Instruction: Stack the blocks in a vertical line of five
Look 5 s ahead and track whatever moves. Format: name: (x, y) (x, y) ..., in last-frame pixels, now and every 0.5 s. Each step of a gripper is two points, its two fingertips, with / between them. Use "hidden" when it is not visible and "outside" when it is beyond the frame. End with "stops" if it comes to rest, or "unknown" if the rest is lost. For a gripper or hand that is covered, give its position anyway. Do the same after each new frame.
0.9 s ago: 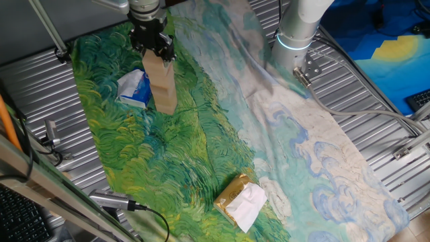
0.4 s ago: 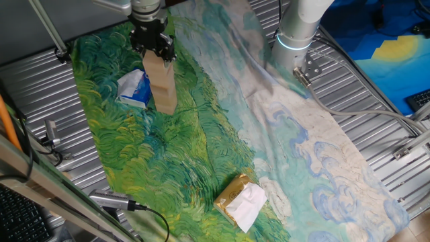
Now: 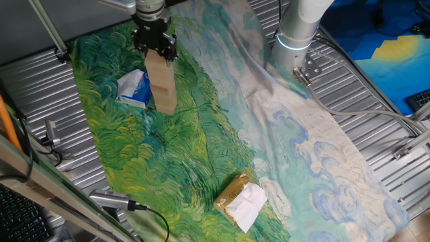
gripper: (167, 64)/(149, 58) (167, 64)/(149, 58) (167, 64)/(149, 58) (167, 64)/(149, 58) (168, 64)/(149, 58) (168, 64)/(149, 58) (168, 64)/(149, 58) (168, 64)/(149, 58) (168, 63)/(149, 58) (171, 61)/(147, 54) (170, 55)/(144, 48)

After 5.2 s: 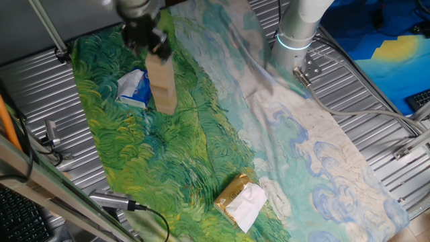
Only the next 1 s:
gripper: (162, 65)/(138, 57) (153, 93)/(141, 88) (149, 94)/(149, 94)

